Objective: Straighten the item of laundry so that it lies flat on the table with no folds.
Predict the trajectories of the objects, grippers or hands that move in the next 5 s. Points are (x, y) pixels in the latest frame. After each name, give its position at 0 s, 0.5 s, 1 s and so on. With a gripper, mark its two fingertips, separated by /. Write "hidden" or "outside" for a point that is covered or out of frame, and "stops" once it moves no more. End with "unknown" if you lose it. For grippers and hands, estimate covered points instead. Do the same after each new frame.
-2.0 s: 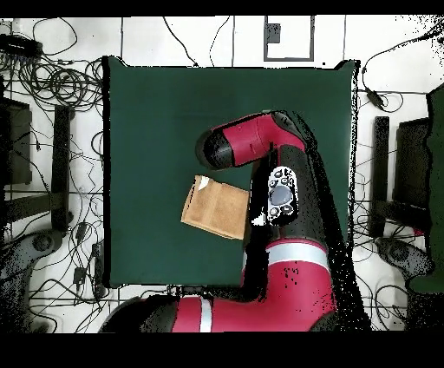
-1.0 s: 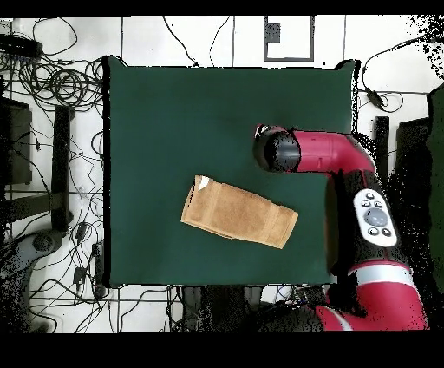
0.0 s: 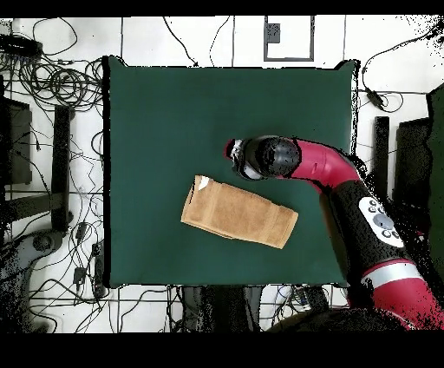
gripper: (229, 151)/(241, 156) (206, 159)/(217, 165) (191, 186)/(203, 192) (207, 211)/(219, 215) (232, 218)/(245, 217) (241, 203)/(252, 198) (233, 175)/(241, 169) (257, 154)/(269, 151) (257, 159)/(269, 163) (255, 160)/(267, 165) (240, 176)/(252, 181)

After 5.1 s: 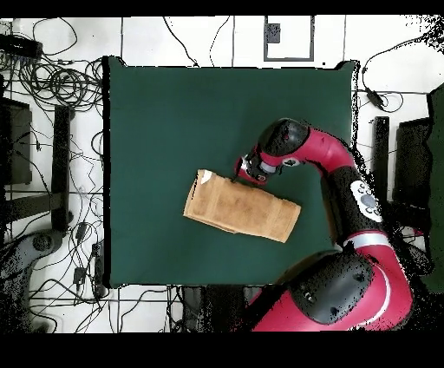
tan towel: (241, 207) (231, 225) (223, 234) (216, 240) (213, 243) (216, 243) stops
gripper: (236, 181)/(247, 185) (217, 204)/(228, 208) (205, 213)/(216, 217) (201, 224)/(201, 224) (198, 228)/(198, 228) (190, 223)/(201, 227) (195, 229)/(207, 232) (210, 227)/(223, 231) (218, 232)/(231, 235) (213, 235)/(225, 238) (215, 239)/(227, 240)

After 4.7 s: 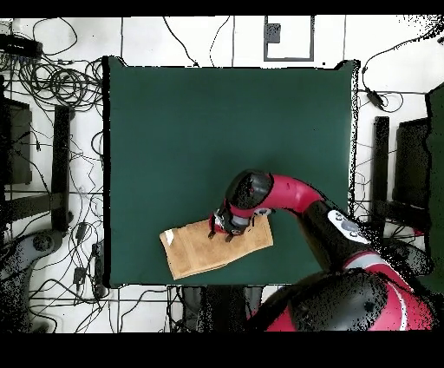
tan towel: (216, 243) (218, 242) (227, 209) (231, 194) (230, 193) (230, 194) (230, 194) (225, 196) (214, 206) (208, 213) (206, 216)
gripper: (213, 238)/(225, 240) (218, 239)/(231, 237) (227, 211)/(236, 205) (234, 163)/(244, 160) (260, 139)/(273, 138) (272, 144)/(284, 149) (273, 149)/(284, 155) (258, 152)/(269, 157) (229, 162)/(238, 168) (215, 170)/(221, 174) (214, 173)/(214, 173)

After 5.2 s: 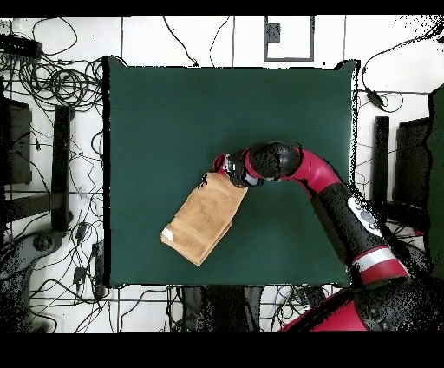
tan towel: (205, 216) (207, 216) (202, 210) (226, 196) (251, 178) (269, 164) (289, 146) (303, 135) (309, 136) (321, 171) (305, 176)
gripper: (214, 173)/(214, 173) (227, 176)/(228, 176) (211, 162)/(211, 162) (246, 156)/(247, 156) (267, 148)/(267, 148) (274, 135)/(275, 135) (299, 119)/(299, 119) (311, 109)/(311, 109) (318, 111)/(319, 111) (338, 155)/(339, 156) (344, 193)/(344, 193)

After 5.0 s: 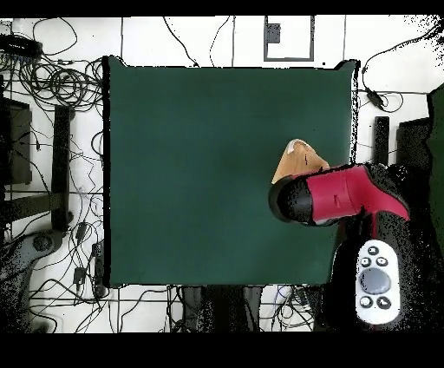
tan towel: (305, 176) (305, 183) (251, 244) (199, 258) (193, 246) (206, 235) (207, 232) (207, 228) (212, 212) (223, 182) (239, 152)
gripper: (344, 193)/(344, 193) (317, 197)/(318, 197) (255, 244)/(256, 244) (210, 258)/(211, 258) (212, 240)/(212, 240) (219, 220)/(220, 220) (230, 219)/(230, 220) (233, 211)/(233, 211) (243, 182)/(244, 182) (253, 114)/(254, 114) (266, 96)/(266, 97)

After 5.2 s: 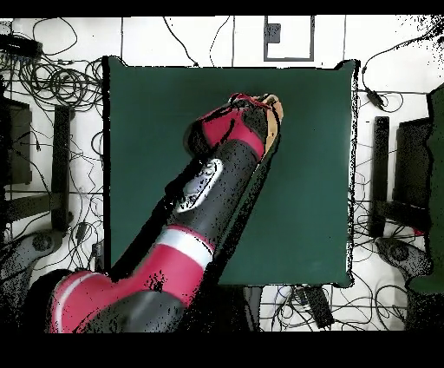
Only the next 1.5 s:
tan towel: (243, 142) (241, 137) (240, 132) (241, 130)
gripper: (272, 97)/(273, 97) (246, 93)/(257, 102) (268, 70)/(280, 81) (304, 64)/(312, 79)

